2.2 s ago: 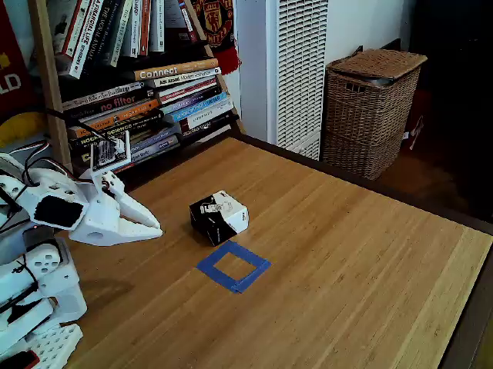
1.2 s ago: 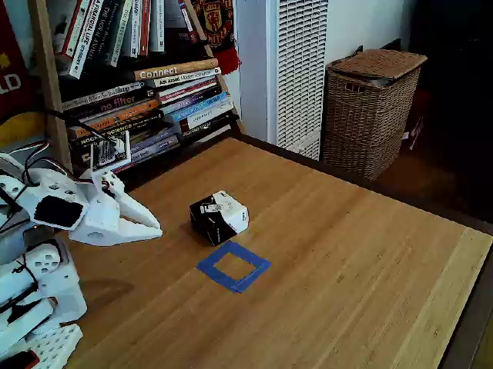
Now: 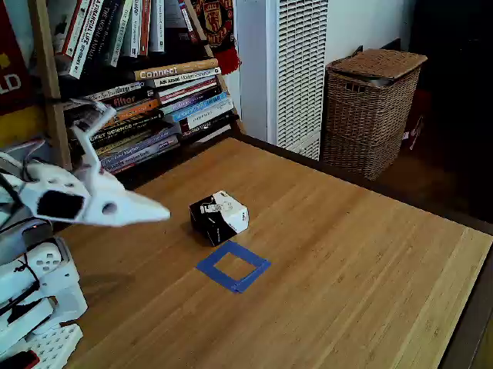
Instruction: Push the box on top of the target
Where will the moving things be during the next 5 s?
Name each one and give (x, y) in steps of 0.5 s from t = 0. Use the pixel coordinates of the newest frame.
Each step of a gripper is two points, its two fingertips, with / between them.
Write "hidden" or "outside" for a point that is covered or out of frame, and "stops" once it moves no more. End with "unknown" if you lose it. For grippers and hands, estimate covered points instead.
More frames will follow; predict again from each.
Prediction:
black and white box: (220, 218) (220, 218) (220, 218) (220, 218) (220, 218) (220, 218) (220, 218) (220, 218) (221, 218) (225, 222) (230, 228)
gripper: (166, 213)/(166, 213) (164, 167)/(164, 167) (176, 161)/(176, 160) (180, 167)/(180, 167) (190, 191)/(191, 191) (208, 192)/(208, 192) (201, 201)/(202, 201) (200, 205)/(200, 205) (217, 205)/(217, 205) (226, 205)/(226, 205) (233, 212)/(233, 212)

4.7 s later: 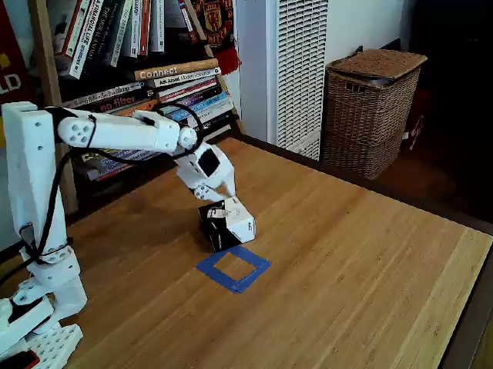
black and white box: (227, 224) (231, 230) (236, 237) (239, 243) (241, 244) (241, 245) (241, 246) (241, 246) (242, 247) stops
gripper: (229, 208)/(230, 207) (233, 218)/(233, 217) (238, 225)/(238, 225) (241, 226)/(242, 226) (239, 230)/(240, 230) (235, 238)/(235, 237) (225, 238)/(226, 237) (219, 238)/(219, 238) (218, 235)/(218, 235) (216, 240)/(217, 240) (210, 245)/(210, 245)

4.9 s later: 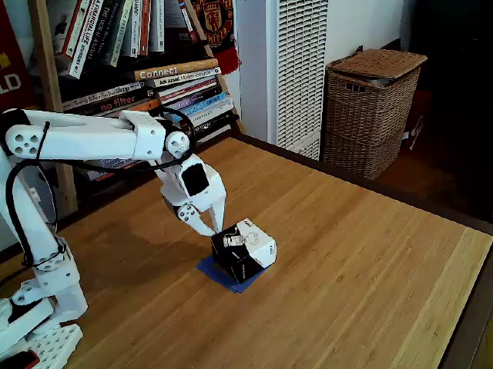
gripper: (210, 244)/(210, 244) (211, 247)/(211, 247) (197, 235)/(197, 235) (201, 204)/(202, 204) (185, 211)/(185, 211) (168, 205)/(168, 205) (166, 193)/(166, 193) (167, 213)/(167, 213) (164, 217)/(164, 217) (163, 230)/(163, 230) (163, 233)/(163, 234)

